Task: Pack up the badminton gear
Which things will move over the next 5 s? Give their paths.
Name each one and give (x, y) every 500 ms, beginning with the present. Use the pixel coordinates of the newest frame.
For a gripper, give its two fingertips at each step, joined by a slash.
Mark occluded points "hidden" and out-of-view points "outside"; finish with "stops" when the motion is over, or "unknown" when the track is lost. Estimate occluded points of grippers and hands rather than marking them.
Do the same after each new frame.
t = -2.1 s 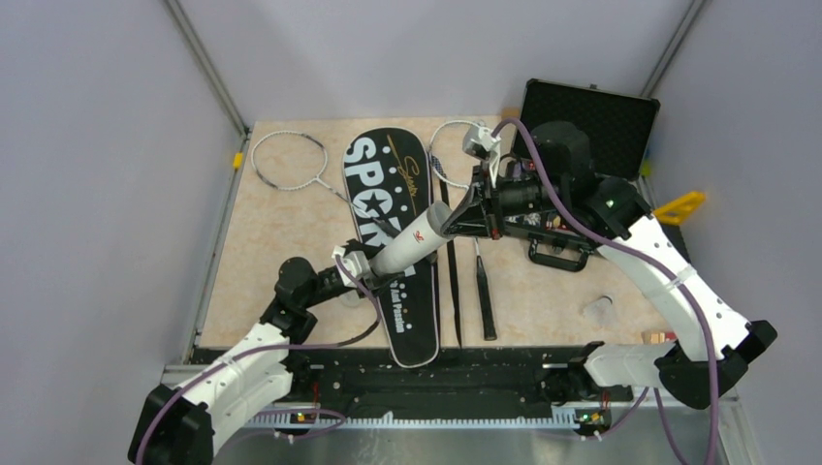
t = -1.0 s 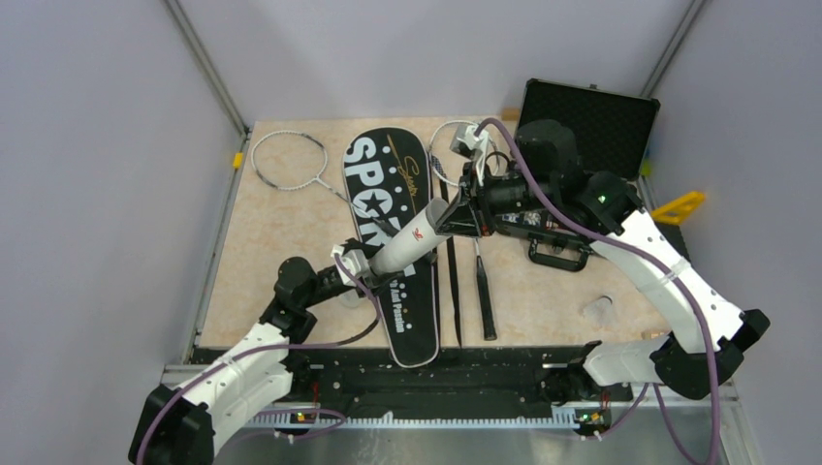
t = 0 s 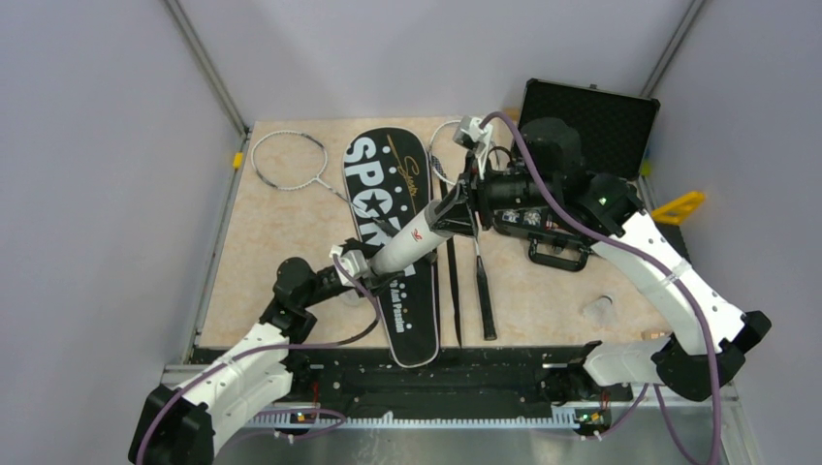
white shuttlecock tube: (397, 250) (397, 250) (393, 248) (387, 238) (351, 215) (293, 223) (280, 247) (292, 261) stops
black racket bag: (396, 238) (396, 238) (396, 238) (396, 238) (396, 238) (396, 238) (396, 238) (396, 238) (396, 238) (395, 237) (408, 215)
robot's left gripper: (395, 249)/(404, 271) (395, 249)/(404, 271) (393, 247)/(403, 268) (385, 238)/(398, 257) (355, 214)/(375, 222) (279, 225)/(298, 216) (262, 253)/(288, 242) (280, 231)/(313, 216) (340, 234)/(363, 223) (361, 247)/(380, 235) (359, 243)/(380, 232)
robot's right gripper: (429, 225)/(434, 214) (429, 225)/(433, 213) (422, 225)/(426, 213) (415, 220)/(424, 198) (463, 139)/(505, 119) (485, 212)/(523, 208) (501, 219)/(537, 222) (474, 231)/(504, 230) (428, 222)/(447, 225) (414, 219)/(429, 221) (425, 208)/(425, 208)

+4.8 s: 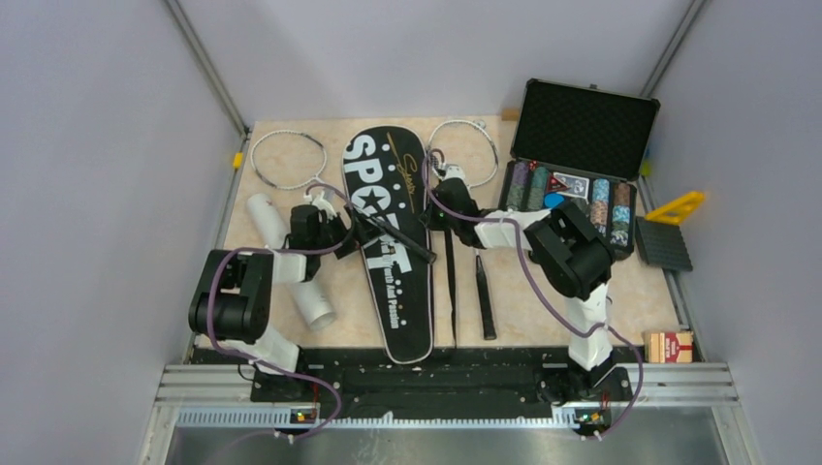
black racket bag: (393, 235) (441, 170) (438, 194) (435, 219) (432, 226) (431, 231) (430, 236) (429, 244) (429, 244) (427, 243) (414, 235)
white badminton racket: (342, 195) (353, 187) (347, 200) (342, 213) stops
robot's left gripper: (364, 242)/(383, 231) (345, 239)/(370, 229) (346, 227)/(372, 219) (351, 215)/(374, 204) (358, 208)/(377, 196) (374, 211)/(384, 204) (382, 210)/(382, 210) (375, 216)/(375, 216) (375, 220)/(375, 220) (375, 221)/(375, 221) (368, 222)/(379, 221)
robot's right gripper: (422, 218)/(422, 218) (449, 156)/(449, 156) (449, 159)/(449, 159) (414, 217)/(414, 217) (408, 223)/(408, 223) (403, 229)/(403, 229) (397, 246)/(413, 232) (411, 260)/(431, 235) (429, 262)/(449, 237) (444, 270)/(458, 246) (420, 237)/(420, 237)

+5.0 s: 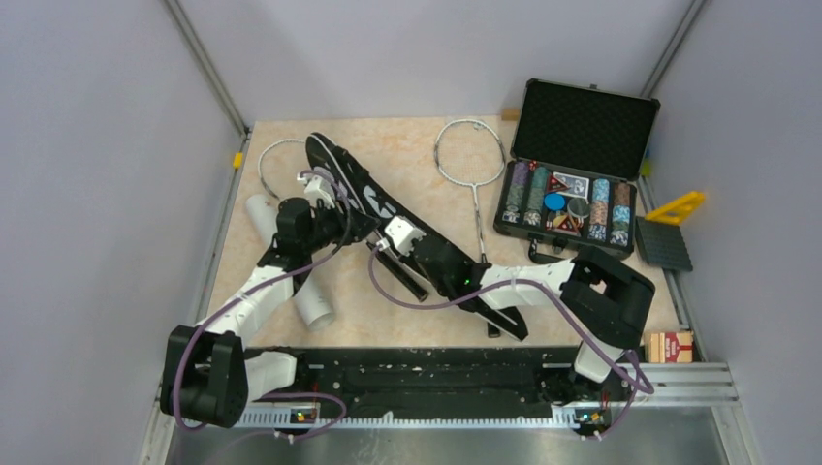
black racket bag: (414, 235) (410, 240) (416, 235) (415, 233) (406, 220) (389, 210) (393, 212) (400, 215) (402, 216) (399, 206) (398, 187)
white badminton racket: (478, 226) (478, 226) (478, 226) (478, 226) (478, 226) (478, 226) (478, 226) (478, 226) (478, 226) (482, 221) (492, 178)
robot's left gripper: (368, 222)/(379, 221) (369, 224)/(391, 222) (378, 232)/(400, 227) (379, 225)/(379, 225) (353, 222)/(353, 222) (357, 202)/(357, 202) (363, 203)/(363, 203) (370, 204)/(370, 204) (374, 204)/(374, 204) (374, 190)/(374, 190) (368, 168)/(368, 168)
robot's right gripper: (420, 236)/(420, 236) (420, 224)/(420, 224) (423, 227)/(423, 227) (445, 221)/(445, 221) (451, 221)/(465, 222) (441, 219)/(470, 212) (463, 233)/(493, 230) (464, 228)/(486, 227) (470, 217)/(481, 217) (482, 208)/(482, 208) (491, 173)/(491, 173)

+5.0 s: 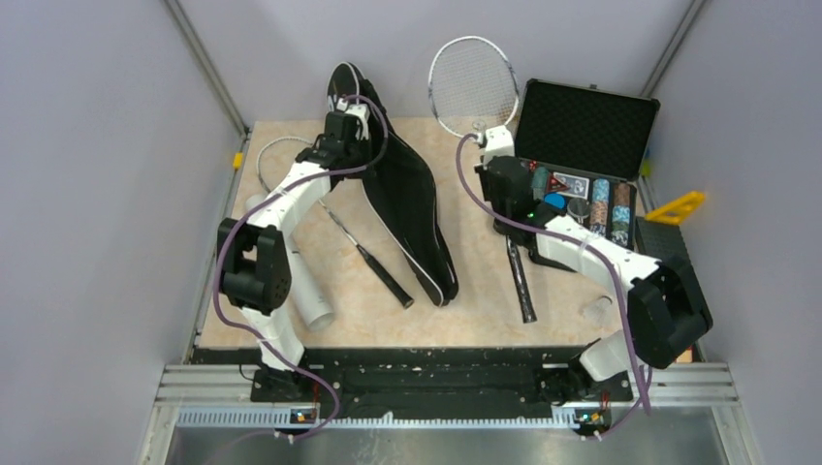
black racket bag: (398, 186) (394, 191) (389, 196) (390, 205) (398, 216) (401, 216) (412, 234) (407, 235) (401, 233) (406, 227) (408, 222)
white badminton racket: (493, 177) (471, 192) (449, 207) (426, 210) (409, 203) (406, 213) (419, 234) (411, 234) (406, 228) stops
robot's left gripper: (369, 169)/(369, 169) (345, 163)/(345, 163) (357, 164)/(357, 164) (383, 189)/(383, 189) (390, 197)/(390, 197) (392, 196)/(392, 196) (396, 214)/(396, 214) (396, 215)/(396, 215) (393, 215)/(393, 215) (392, 212)/(392, 212) (391, 208)/(391, 208)
robot's right gripper: (492, 172)/(492, 172) (460, 202)/(460, 202) (449, 224)/(449, 224) (404, 205)/(404, 205) (394, 197)/(394, 197) (392, 204)/(394, 204) (410, 236)/(424, 230) (419, 271)/(423, 268) (413, 255)/(413, 255) (403, 251)/(403, 251) (408, 250)/(408, 250)

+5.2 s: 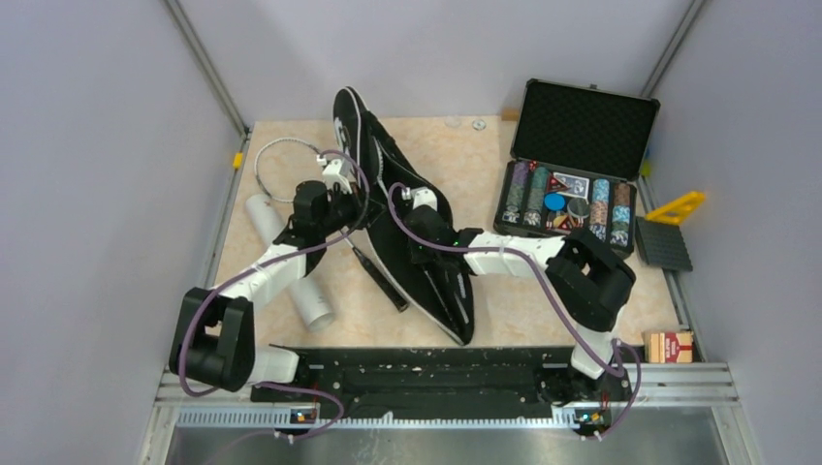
black racket bag: (406, 220) (414, 237) (417, 244) (422, 244) (435, 240) (449, 240) (448, 244) (447, 247) (447, 247) (448, 247) (455, 245)
white badminton racket: (402, 217) (409, 236) (412, 244) (416, 244) (433, 239) (453, 236) (452, 241) (451, 244) (451, 244) (453, 244) (461, 243)
robot's left gripper: (386, 208)/(386, 208) (400, 229)/(400, 229) (401, 229)/(401, 229) (400, 229)/(400, 229) (396, 222)/(396, 222) (383, 219)/(411, 218) (312, 244)/(342, 225) (303, 232)/(330, 212) (312, 233)/(333, 218) (327, 219)/(327, 219) (318, 212)/(318, 212)
robot's right gripper: (413, 246)/(415, 245) (399, 216)/(430, 203) (415, 205)/(447, 189) (434, 214)/(445, 209) (468, 202)/(468, 202) (464, 200)/(464, 200) (455, 204)/(455, 204) (454, 205)/(454, 205) (455, 206)/(455, 206) (456, 206)/(456, 206) (464, 202)/(464, 202)

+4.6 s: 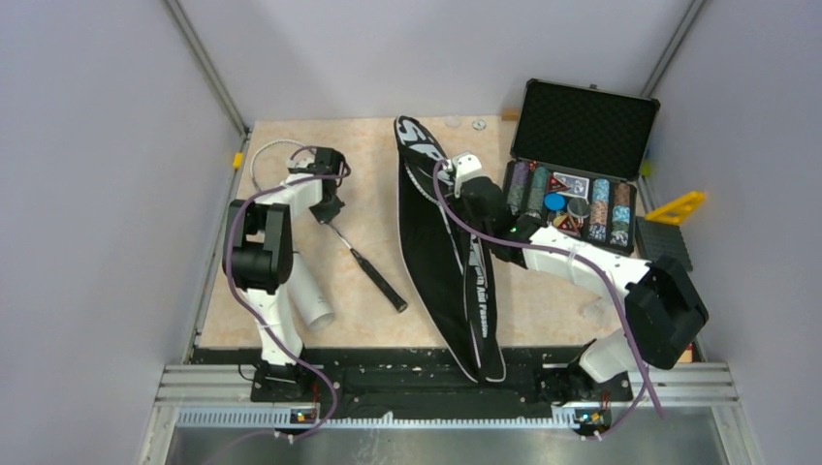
black racket bag: (448, 247) (457, 244) (456, 216) (447, 199) (437, 204) (437, 212) (442, 228) (448, 236) (448, 245) (447, 247) (441, 252)
white badminton racket: (327, 222) (320, 208) (347, 225) (374, 252) (395, 262) (409, 258) (421, 247) (425, 238) (423, 239) (442, 250) (438, 254)
white badminton racket: (453, 244) (464, 243) (464, 215) (454, 199) (444, 204) (441, 212) (442, 225) hidden hidden (447, 248) (439, 253)
robot's left gripper: (326, 219)/(326, 219) (325, 205)/(325, 205) (351, 221)/(351, 221) (380, 248)/(380, 248) (398, 254)/(398, 254) (413, 247)/(413, 247) (429, 222)/(429, 222) (433, 216)/(433, 216) (403, 228)/(427, 230) (388, 266)/(416, 267) (392, 252)/(417, 248)
robot's right gripper: (457, 205)/(457, 205) (467, 197)/(467, 197) (474, 175)/(474, 175) (464, 156)/(464, 156) (454, 165)/(454, 165) (443, 175)/(443, 175) (437, 206)/(437, 206) (441, 205)/(441, 205) (440, 212)/(440, 212) stops

